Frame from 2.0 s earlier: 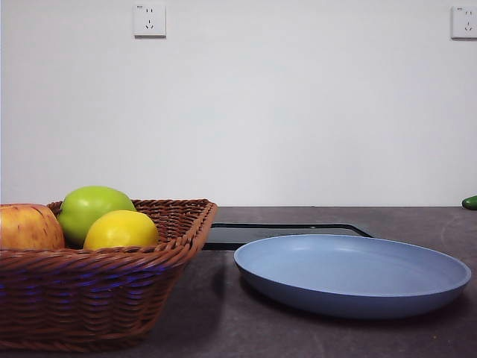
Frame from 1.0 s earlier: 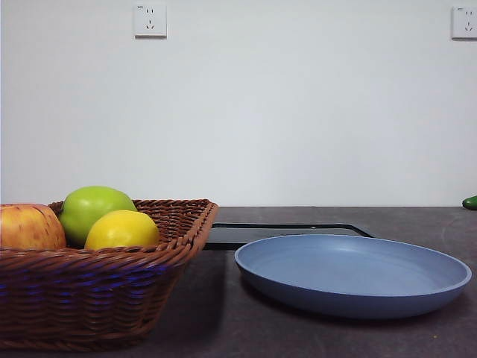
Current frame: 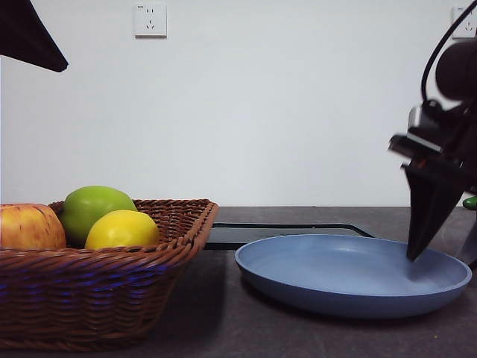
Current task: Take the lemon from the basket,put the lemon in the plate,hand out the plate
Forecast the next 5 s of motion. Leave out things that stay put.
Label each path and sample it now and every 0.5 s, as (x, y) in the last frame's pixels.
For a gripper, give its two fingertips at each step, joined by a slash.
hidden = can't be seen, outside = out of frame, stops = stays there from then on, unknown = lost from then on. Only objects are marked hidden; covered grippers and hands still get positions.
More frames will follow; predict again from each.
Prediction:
yellow lemon: (121, 238) (121, 238) (121, 238) (121, 238) (120, 238) (232, 52) (295, 96) (300, 129) (317, 160) (292, 178) (298, 211)
blue plate: (353, 275) (349, 267) (375, 210) (384, 194) (384, 194) (360, 170) (315, 156) (308, 155) (317, 180) (292, 191) (300, 225)
left gripper: (61, 71)/(66, 66) (54, 78)/(74, 56) (63, 114)/(111, 83) (96, 207)/(158, 201) (91, 249)/(152, 250) (205, 62)/(262, 49) (265, 111)/(333, 97) (259, 130)/(330, 125) outside outside outside
right gripper: (411, 260)/(458, 273) (424, 250)/(441, 260) (459, 195)/(469, 205) (472, 180)/(476, 189) (473, 180)/(476, 189) (439, 165)/(448, 173) (401, 155)/(412, 163) (396, 152)/(406, 161) (391, 174)/(399, 183) (347, 187)/(351, 195) (353, 218)/(362, 226)

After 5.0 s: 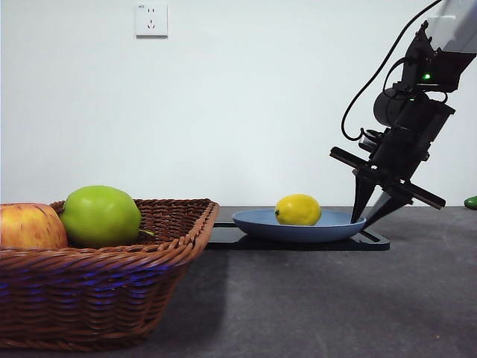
left gripper: outside outside outside (70, 26)/(75, 22) (40, 30)/(45, 25) (9, 37)/(14, 32) (10, 40)/(15, 35) outside outside outside outside
right gripper: (353, 222)/(361, 230) (370, 126)/(388, 135) outside outside outside (447, 40)/(450, 46) stops

